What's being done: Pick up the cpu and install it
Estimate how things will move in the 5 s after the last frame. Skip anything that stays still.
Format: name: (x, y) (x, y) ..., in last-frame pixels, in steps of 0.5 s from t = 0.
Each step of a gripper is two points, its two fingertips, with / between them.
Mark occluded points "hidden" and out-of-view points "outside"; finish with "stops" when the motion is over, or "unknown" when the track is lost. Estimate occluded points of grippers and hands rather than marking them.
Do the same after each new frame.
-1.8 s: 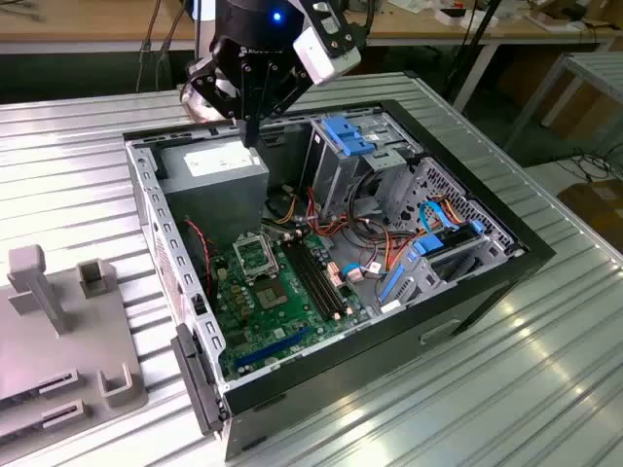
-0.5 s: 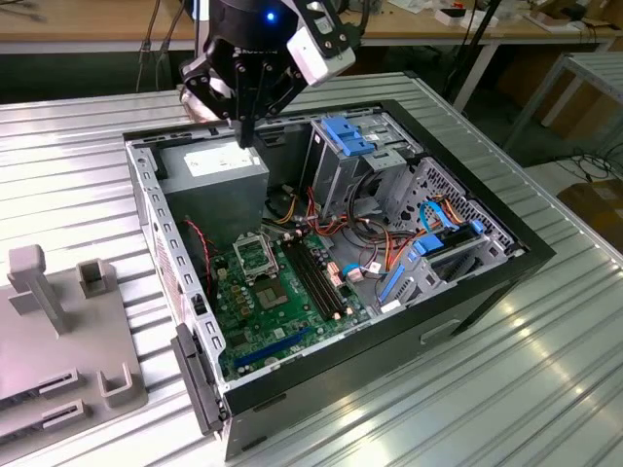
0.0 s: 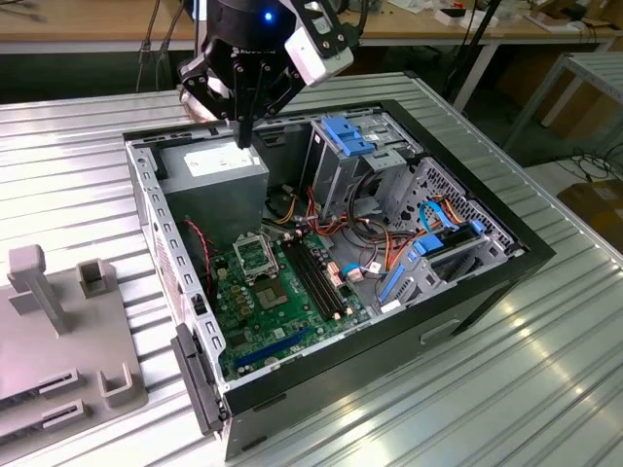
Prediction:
gripper: (242, 143)/(241, 143) (240, 143)/(240, 143) (239, 143)/(239, 143) (238, 144)/(238, 144) (236, 144)/(235, 144) (234, 144)/(234, 144) (232, 145)/(232, 145) (230, 145)/(229, 145) (228, 146)/(227, 146) stops

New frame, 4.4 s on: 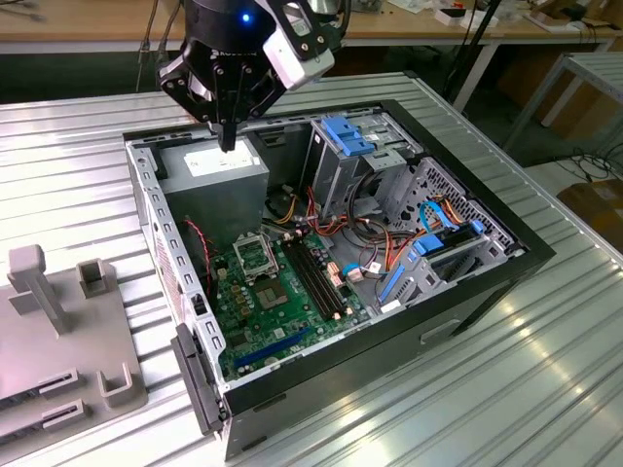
gripper: (226, 146)/(226, 146) (224, 146)/(223, 146) (222, 147)/(221, 147) (220, 147)/(219, 147) (218, 147)/(217, 147) (216, 147)/(215, 147) (214, 148)/(214, 148) (213, 148)/(212, 148) stops

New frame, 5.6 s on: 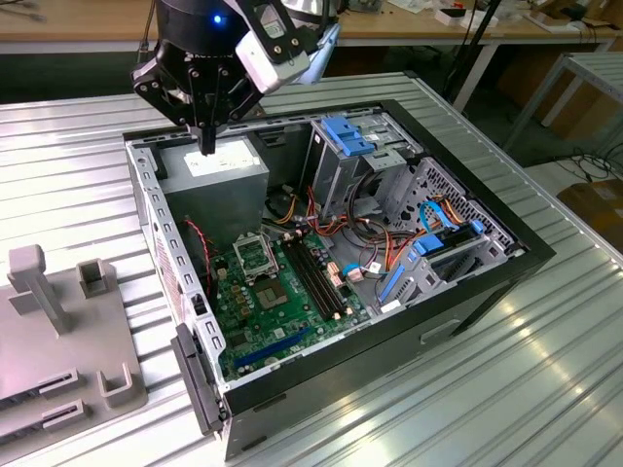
gripper: (207, 149)/(206, 149) (206, 149)/(205, 149) (204, 149)/(204, 150) (203, 150)/(203, 150) (202, 150)/(202, 150) (201, 150)/(200, 150) (199, 150)/(198, 150) (198, 151)/(197, 151) stops

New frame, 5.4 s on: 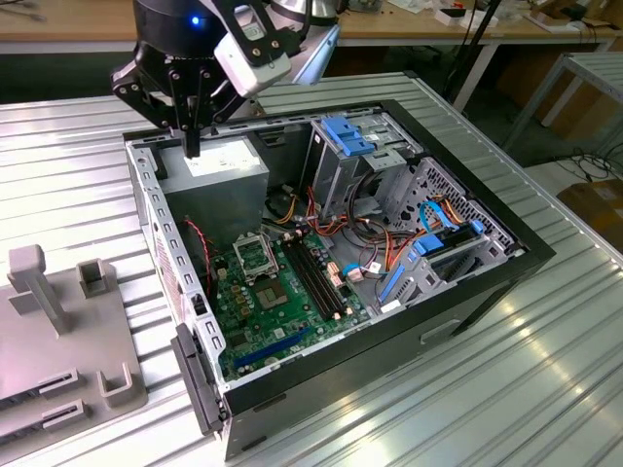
gripper: (192, 152)/(191, 152) (190, 152)/(189, 152) (188, 152)/(188, 152) (187, 153)/(186, 153) (185, 153)/(185, 153) (184, 153)/(183, 153) (182, 154)/(182, 154) (181, 154)/(180, 154) (179, 154)/(179, 154) stops

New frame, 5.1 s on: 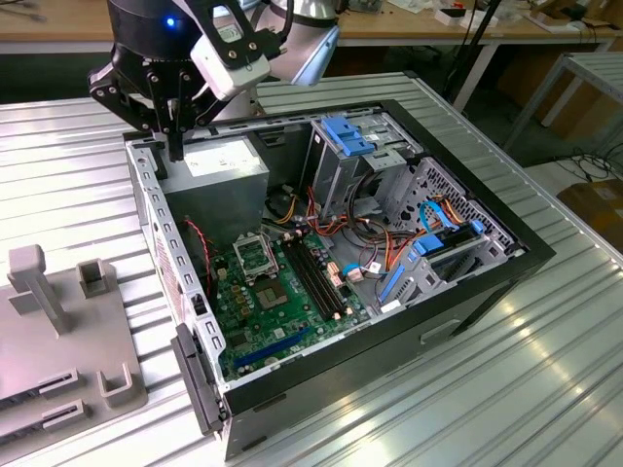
gripper: (175, 155)/(175, 155) (172, 155)/(172, 155) (170, 156)/(169, 156) (168, 156)/(167, 156) (167, 157)/(166, 157) (165, 157)/(164, 157) (162, 158)/(162, 158) (160, 158)/(160, 158) (158, 159)/(158, 159) (156, 159)/(155, 159) (153, 160)/(153, 160)

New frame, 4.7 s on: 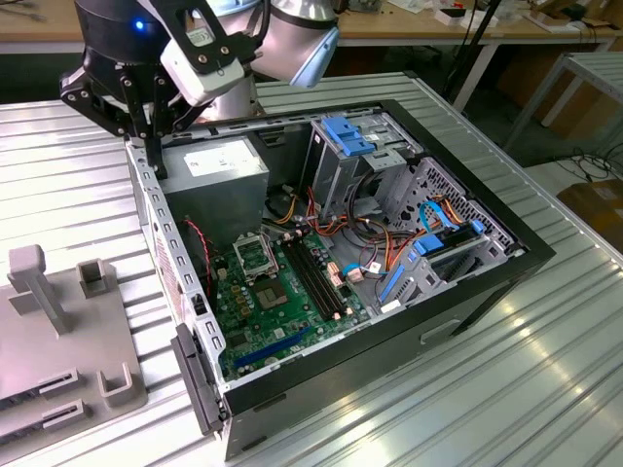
gripper: (154, 159)/(154, 160) (152, 160)/(152, 160) (150, 160)/(149, 161) (148, 161)/(147, 161) (146, 161)/(145, 161) (145, 161)/(144, 161) (142, 162)/(142, 162) (140, 162)/(139, 162) (137, 163)/(137, 163) (135, 163)/(134, 163) (131, 163)/(131, 164)

